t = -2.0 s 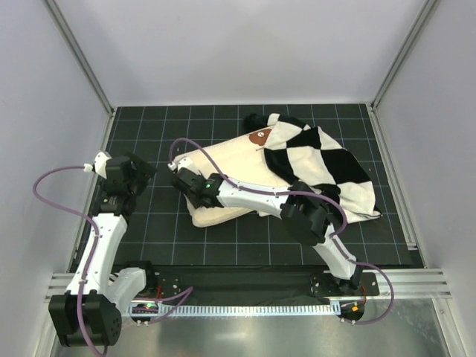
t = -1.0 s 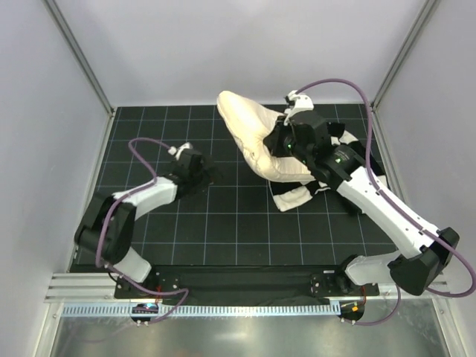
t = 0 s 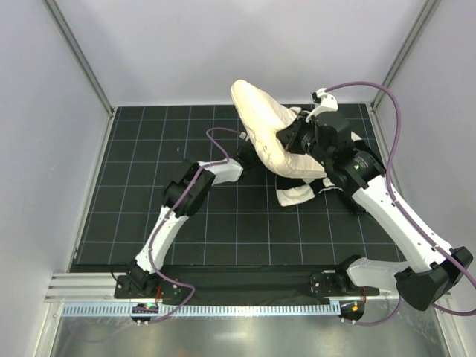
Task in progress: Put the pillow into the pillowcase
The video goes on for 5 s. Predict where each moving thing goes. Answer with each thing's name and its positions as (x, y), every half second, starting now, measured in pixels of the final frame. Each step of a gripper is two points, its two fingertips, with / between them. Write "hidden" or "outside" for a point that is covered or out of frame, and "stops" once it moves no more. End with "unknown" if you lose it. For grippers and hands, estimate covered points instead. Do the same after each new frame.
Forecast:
cream pillow: (283, 138) (287, 138) (293, 128) (283, 131) (235, 153) (289, 144) (273, 183) (259, 192) (255, 192) stops
black and white checkered pillowcase: (327, 167) (327, 167) (318, 175) (271, 181) (191, 175) (243, 187) (317, 197) (335, 202) stops
robot's left gripper: (283, 161)/(287, 158) (277, 155)/(277, 155) (280, 122)/(280, 122) (254, 96)/(254, 96) (240, 89)/(241, 89) (319, 92)/(319, 92) (238, 172)/(238, 171) (216, 193)/(216, 192) (210, 193)/(210, 193) (206, 194)/(207, 193) (205, 191)/(205, 191)
robot's right gripper: (280, 133)/(281, 133) (288, 136)/(288, 136) (302, 104)/(302, 104) (306, 103)/(307, 103) (280, 131)/(281, 131) (334, 88)/(335, 88) (248, 160)/(248, 160) (232, 177)/(247, 170) (291, 163)/(307, 163) (304, 171)/(313, 171) (297, 163)/(309, 163)

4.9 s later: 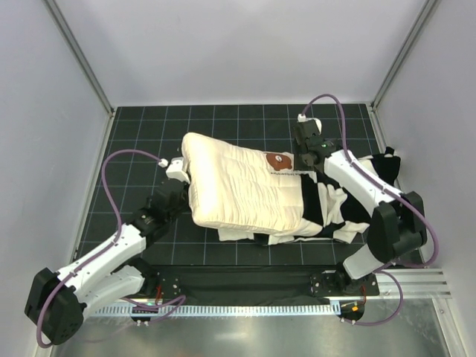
cream pillow: (251, 191) (251, 191) (247, 189) (236, 131) (250, 158) (233, 189) (219, 201) (216, 202) (222, 201) (233, 194) (239, 193)
black and white checkered pillowcase: (334, 202) (334, 202) (331, 202) (290, 174) (274, 166) (276, 152) (274, 147) (271, 152) (277, 157) (294, 165) (306, 171)
robot's left gripper: (205, 191)/(205, 191) (204, 192)/(205, 192) (204, 189)/(204, 189) (214, 113)/(214, 112) (229, 149)/(229, 149) (215, 173)/(215, 172) (174, 177)/(194, 164) (174, 195)/(193, 180) (183, 198)/(194, 191) (212, 169)/(213, 169) (188, 172)/(210, 162)
robot's right gripper: (299, 166)/(306, 166) (302, 172)/(310, 172) (298, 168)/(298, 168) (266, 128)/(266, 128) (257, 109)/(257, 109) (270, 143)/(271, 144) (262, 153)/(262, 153) (257, 151)/(258, 151) (214, 163)/(215, 163) (230, 167)/(233, 165) (265, 176)/(282, 169)

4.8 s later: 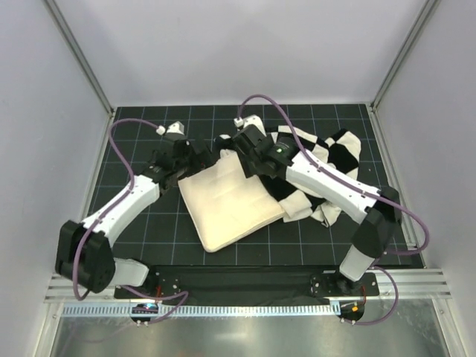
cream pillow: (239, 193) (239, 193) (244, 189) (253, 183) (265, 191) (270, 199) (272, 199) (275, 196) stops
black and white checkered pillowcase: (306, 171) (306, 171) (311, 180) (318, 196) (329, 210) (336, 214) (338, 213) (340, 212) (342, 210) (342, 210) (338, 208)
robot's left gripper: (195, 168)/(216, 158) (185, 206)/(206, 195) (212, 202)/(215, 200) (234, 168)/(235, 168) (236, 184)/(237, 184) (235, 192)/(236, 192) (236, 192)/(237, 192) (249, 180)/(249, 180) (248, 181)/(248, 181) (246, 184)/(246, 184) (247, 185)/(247, 185)
robot's right gripper: (251, 168)/(268, 161) (272, 193)/(288, 186) (273, 194)/(274, 194) (244, 183)/(244, 182) (253, 179)/(268, 173) (283, 172)/(299, 168) (306, 165)/(306, 165) (255, 151)/(255, 151) (286, 149)/(306, 146) (305, 164)/(321, 162) (305, 160)/(306, 160)

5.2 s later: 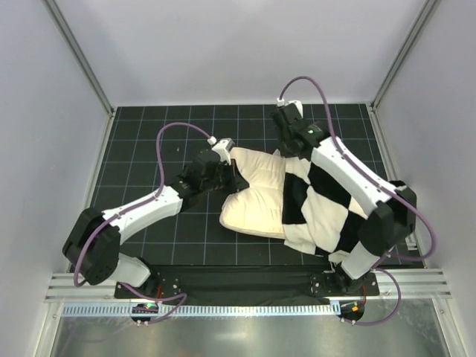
cream pillow: (275, 196) (285, 183) (289, 190) (293, 190) (293, 188) (293, 187) (299, 181) (305, 172) (309, 167) stops
black and white checkered pillowcase: (337, 207) (333, 186) (334, 192) (342, 191) (348, 187) (349, 186) (349, 187) (347, 190) stops
robot's left gripper: (249, 184)/(249, 184) (257, 178)/(257, 178) (265, 195)/(266, 195) (263, 190)/(264, 190) (228, 170)/(249, 170) (194, 174)/(214, 165) (201, 183)/(221, 175) (226, 177)/(246, 170) (263, 178)/(282, 171) (285, 174)/(285, 174) (272, 163)/(272, 163)
robot's right gripper: (288, 151)/(289, 151) (276, 138)/(277, 138) (270, 153)/(270, 153) (262, 163)/(281, 159) (260, 187)/(282, 181) (238, 202)/(260, 191) (261, 184)/(262, 184) (277, 167)/(278, 166) (291, 155)/(292, 155) stops

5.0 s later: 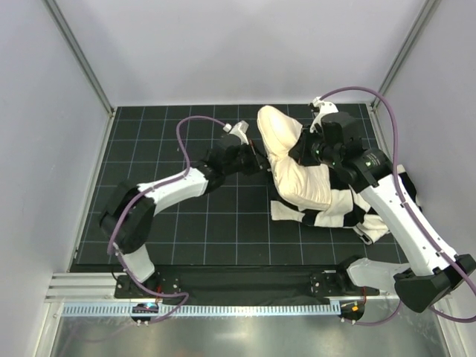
cream pillow: (307, 165) (296, 153) (276, 125) (235, 149) (213, 165) (215, 166) (218, 165) (221, 164) (235, 161) (224, 159) (279, 146)
black and white checkered pillowcase: (344, 190) (317, 185) (258, 165) (209, 157) (183, 184) (180, 189) (180, 190) (186, 187) (210, 172) (207, 159) (249, 163)
robot's left gripper: (272, 163)/(272, 163) (241, 149)/(241, 149) (224, 74)/(224, 74) (249, 43)/(249, 43) (314, 70)/(314, 70) (219, 107)/(249, 109) (204, 130)/(236, 130) (216, 137)/(216, 137) (294, 98)/(294, 98) (311, 107)/(312, 107) (350, 92)/(350, 92)
robot's right gripper: (292, 152)/(293, 152) (296, 136)/(296, 136) (292, 100)/(293, 100) (263, 126)/(264, 126) (234, 153)/(235, 153) (245, 151)/(246, 151) (245, 152)/(246, 152) (246, 154)/(247, 154) (263, 142)/(263, 142) (249, 152)/(249, 152) (303, 115)/(304, 115)

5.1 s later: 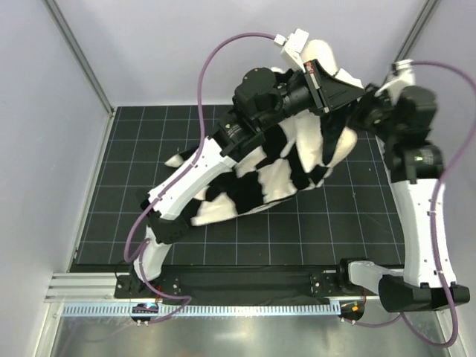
cream pillow: (297, 141) (281, 168) (265, 194) (256, 200) (256, 204) (263, 201) (271, 194) (266, 192) (261, 190) (264, 188) (270, 186)
black and white checkered pillowcase: (262, 165) (283, 184) (304, 203) (303, 206) (306, 206) (305, 201) (300, 192) (297, 189) (294, 187) (296, 186) (298, 185)
robot's left gripper: (364, 89)/(364, 89) (256, 80)/(256, 80) (209, 173)/(209, 173) (192, 189)/(193, 189) (195, 195)/(195, 195) (215, 199)/(216, 199) (228, 179)/(229, 179) (226, 173)/(226, 173) (202, 190)/(203, 189) (204, 197)/(205, 197) (214, 193)/(214, 193)
robot's right gripper: (331, 105)/(332, 105) (312, 101)/(313, 101) (235, 164)/(247, 163) (246, 160)/(264, 156) (249, 183)/(257, 182) (234, 165)/(234, 165) (222, 152)/(222, 152) (220, 141)/(225, 141) (237, 168)/(250, 167) (236, 188)/(249, 184) (248, 181)/(249, 181)

